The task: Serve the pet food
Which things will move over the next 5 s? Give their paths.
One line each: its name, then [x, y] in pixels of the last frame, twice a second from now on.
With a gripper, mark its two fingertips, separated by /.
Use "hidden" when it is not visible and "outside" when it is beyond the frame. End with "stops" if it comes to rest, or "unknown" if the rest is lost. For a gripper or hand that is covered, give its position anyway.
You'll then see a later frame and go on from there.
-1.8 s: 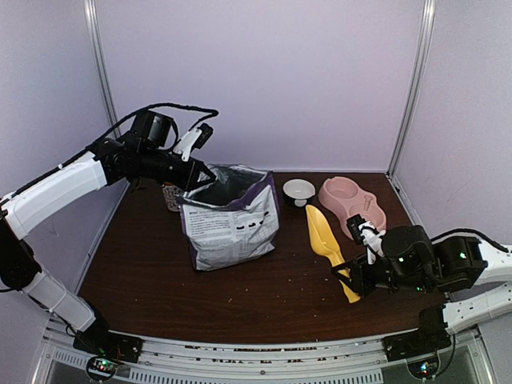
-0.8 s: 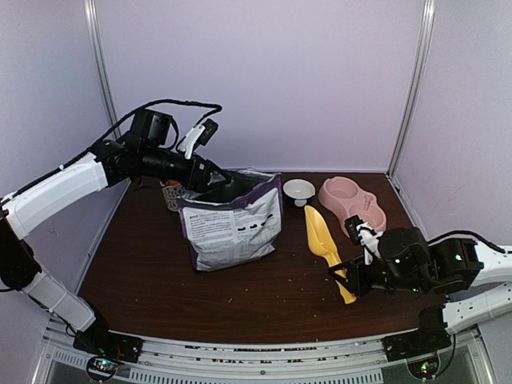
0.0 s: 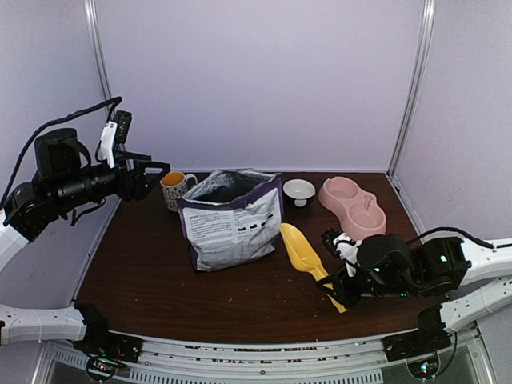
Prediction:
yellow plastic scoop: [307, 261] [299, 279] [275, 292] [255, 302] [256, 299] [257, 295] [257, 294] [257, 284] [259, 272] [260, 262] [261, 258]
left gripper: [170, 167]/[162, 164] [173, 228]/[169, 224] [198, 250]/[194, 246] [220, 268]/[216, 265] [226, 275]/[223, 271] [228, 278]/[225, 275] [227, 277]/[226, 276] [224, 268]/[223, 267] [222, 259]/[220, 258] [219, 251]/[217, 250] [217, 247]/[216, 246]
right gripper: [317, 285]/[328, 278] [314, 301]/[323, 295] [296, 310]/[303, 304] [282, 317]/[286, 310] [282, 312]/[287, 305] [284, 309]/[289, 302] [284, 310]/[290, 300] [287, 313]/[301, 288] [293, 294]/[317, 268] [305, 270]/[319, 258] [304, 264]/[310, 260]

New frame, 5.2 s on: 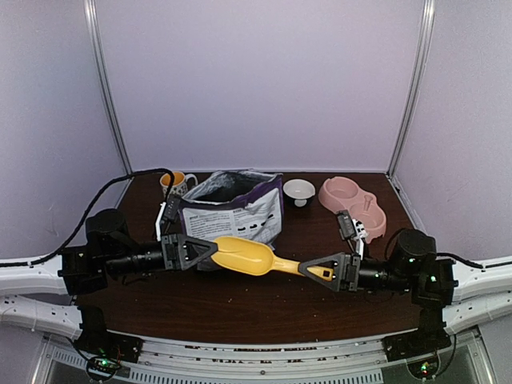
purple and white pet food bag: [230, 219] [230, 219] [230, 219] [230, 219] [230, 219] [230, 219] [230, 219] [230, 219] [232, 223] [236, 230] [241, 234]
yellow plastic scoop: [262, 258] [262, 257] [262, 256] [264, 256] [275, 260] [292, 265] [298, 269] [299, 270] [306, 259] [317, 240] [296, 224]
left gripper: [218, 247]/[216, 246] [218, 246]/[217, 246] [219, 246]/[217, 245] [218, 243]/[216, 242] [213, 234]/[210, 232] [204, 193]/[200, 190] [205, 192]/[208, 185] [205, 199]/[214, 188] [209, 204]/[215, 198] [215, 211]/[217, 208] [223, 215]/[226, 212]
right gripper: [298, 268]/[302, 264] [296, 267]/[299, 263] [293, 267]/[296, 263] [293, 267]/[295, 263] [302, 270]/[304, 266] [312, 273]/[315, 269] [315, 275]/[318, 271] [316, 276]/[318, 272] [326, 267]/[328, 263] [341, 251]/[344, 247] [326, 233]/[329, 228]

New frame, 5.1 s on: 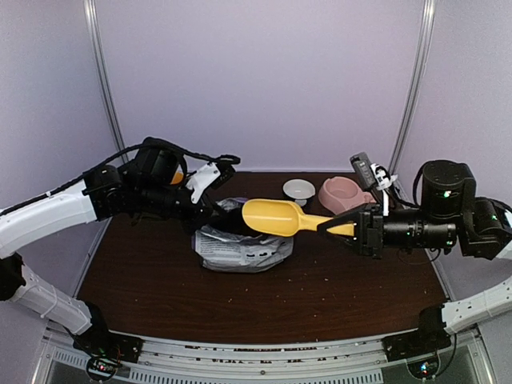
purple and white pet food bag: [242, 235] [244, 239] [246, 246] [248, 251] [250, 249] [253, 250] [255, 247] [256, 246] [256, 244] stops
yellow plastic scoop: [287, 219] [280, 227] [269, 250] [263, 264] [269, 246] hidden hidden hidden hidden hidden hidden
left gripper: [226, 218]/[228, 214] [227, 224]/[230, 221] [231, 231]/[234, 228] [236, 234]/[239, 231] [240, 234]/[243, 231] [247, 238]/[250, 235] [253, 242]/[256, 239] [257, 242]/[260, 239] [262, 242]/[265, 238] [261, 239]/[264, 236] [258, 236]/[261, 234]
right gripper: [317, 228]/[320, 223] [291, 236]/[297, 231] [274, 259]/[281, 252] [268, 273]/[274, 267] [270, 258]/[276, 252] [255, 256]/[261, 250] [246, 256]/[251, 250] [247, 256]/[252, 250] [248, 256]/[253, 250] [255, 255]/[259, 250] [263, 254]/[266, 249]

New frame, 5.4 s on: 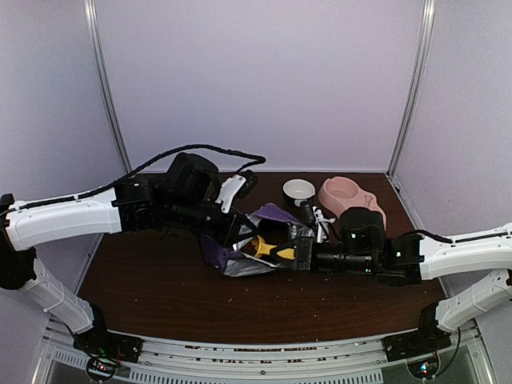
purple and white pet food bag: [252, 241] [248, 237] [243, 232] [241, 228] [241, 225] [240, 225] [236, 228] [233, 231] stops
yellow plastic scoop: [261, 248] [268, 239] [276, 230] [281, 220] [290, 206] [328, 193] [359, 203] [368, 213] [372, 215] [377, 216] [380, 220]
left gripper: [256, 234]/[258, 231] [245, 222]/[246, 220] [234, 211]/[234, 209] [229, 203]/[230, 200] [229, 198]/[230, 195] [227, 199]/[228, 196] [221, 202]/[223, 200] [218, 205]/[219, 202] stops
right gripper: [270, 253]/[273, 248] [286, 245]/[288, 244] [301, 238]/[303, 240] [312, 228]/[313, 233] [322, 216]/[322, 224] [353, 206]/[349, 216] [374, 212]/[370, 220] [380, 219]/[376, 226] [382, 220]/[379, 225] [386, 219]/[383, 223] [388, 221]/[386, 225]

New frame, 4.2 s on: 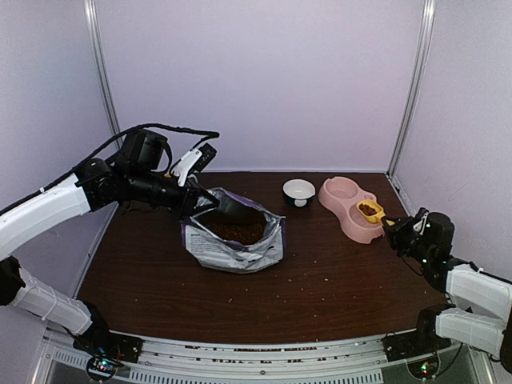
yellow plastic scoop: [374, 214] [378, 219] [381, 221] [383, 220] [384, 217] [385, 213] [385, 207] [386, 203] [385, 203] [363, 192] [310, 203]
right gripper: [384, 218]/[381, 222] [387, 220]/[385, 224] [389, 220]/[387, 225] [389, 219]/[388, 224] [390, 216]/[389, 221] [389, 211]/[387, 216] [387, 206]/[385, 211] [386, 203]/[384, 207] [386, 202]/[383, 207] [376, 202]/[379, 199] [337, 213]/[340, 208]

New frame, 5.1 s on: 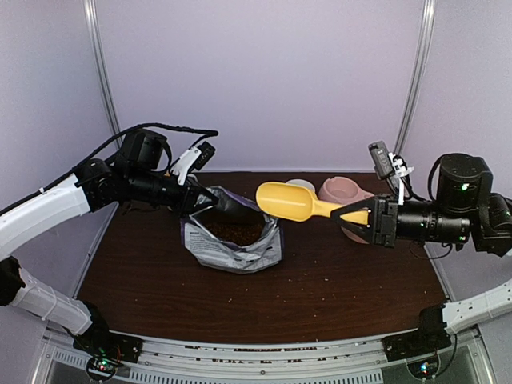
purple and white pet food bag: [232, 231] [232, 231] [234, 233] [241, 239] [253, 246] [254, 245] [253, 243] [252, 240] [252, 238] [250, 235] [246, 232]
yellow plastic scoop: [302, 205] [270, 233] [267, 231] hidden hidden [243, 254] [253, 250] [263, 245] [271, 241] [272, 233] [278, 230]
left gripper: [217, 202]/[218, 200] [217, 202]/[218, 200] [219, 206]/[220, 204] [228, 219]/[230, 217] [244, 240]/[247, 237] [246, 241]/[248, 238] [244, 236]/[247, 233] [243, 232]/[245, 229] [241, 227]/[243, 224] [237, 220]/[239, 217] [233, 213]/[235, 210]
right gripper: [330, 214]/[334, 210] [293, 240]/[296, 235] [279, 238]/[284, 233] [251, 241]/[257, 236] [234, 252]/[240, 247] [244, 260]/[250, 254] [261, 255]/[266, 252] [279, 250]/[283, 249] [294, 245]/[297, 247] [296, 239]/[298, 243] [304, 237]/[306, 241]

